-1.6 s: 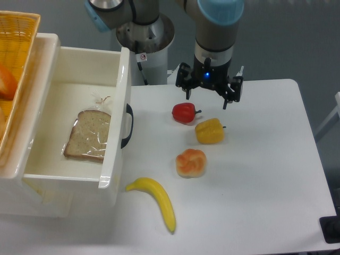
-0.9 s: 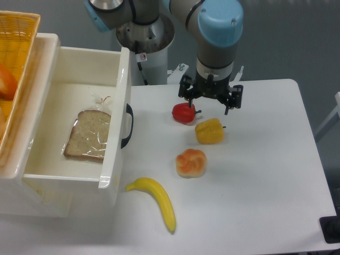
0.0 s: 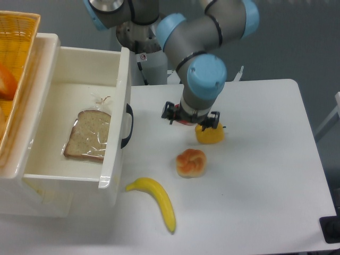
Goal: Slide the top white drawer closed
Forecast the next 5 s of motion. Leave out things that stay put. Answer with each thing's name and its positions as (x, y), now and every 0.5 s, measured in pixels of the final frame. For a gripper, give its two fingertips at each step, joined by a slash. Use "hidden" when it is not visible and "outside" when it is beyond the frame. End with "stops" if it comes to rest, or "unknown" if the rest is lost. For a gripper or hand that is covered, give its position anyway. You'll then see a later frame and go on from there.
white drawer with black handle: (78, 121) (78, 121) (78, 121) (78, 121) (78, 121) (78, 121) (75, 120) (69, 121) (64, 121) (57, 121) (49, 120)
bagged bread slice: (88, 134) (88, 134) (88, 134) (88, 134) (88, 134) (88, 134) (86, 133) (78, 133) (72, 134) (62, 133) (52, 132)
gripper: (202, 126)/(173, 120) (188, 139)/(160, 132) (180, 142)/(152, 134) (175, 143)/(148, 135) (172, 144)/(145, 136) (169, 144)/(141, 136) (165, 145)/(138, 135) (159, 145)/(132, 136) (154, 144)/(126, 134) (145, 143)/(117, 132) (133, 142)/(103, 131)

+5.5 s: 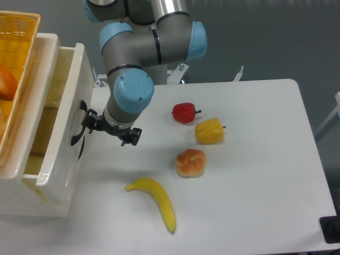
white drawer with black handle: (40, 120) (34, 119) (32, 119) (32, 119) (31, 118) (31, 118) (31, 118) (31, 118) (30, 118) (26, 118) (22, 118)
bagged bread slice: (41, 131) (36, 131) (34, 131) (33, 130) (33, 130) (33, 130) (33, 130) (33, 130) (32, 130) (28, 130) hidden
gripper: (122, 142)/(92, 130) (116, 141)/(86, 130) (114, 141)/(84, 129) (112, 137)/(81, 125) (124, 139)/(94, 128) (137, 144)/(106, 134) (129, 146)/(99, 136) (120, 146)/(91, 136) (117, 146)/(88, 135) (111, 144)/(81, 133) (108, 144)/(78, 132)

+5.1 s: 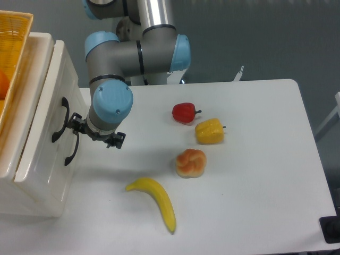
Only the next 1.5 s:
gripper: (108, 144)/(78, 132) (107, 143)/(78, 131) (105, 143)/(75, 131) (122, 146)/(92, 135)

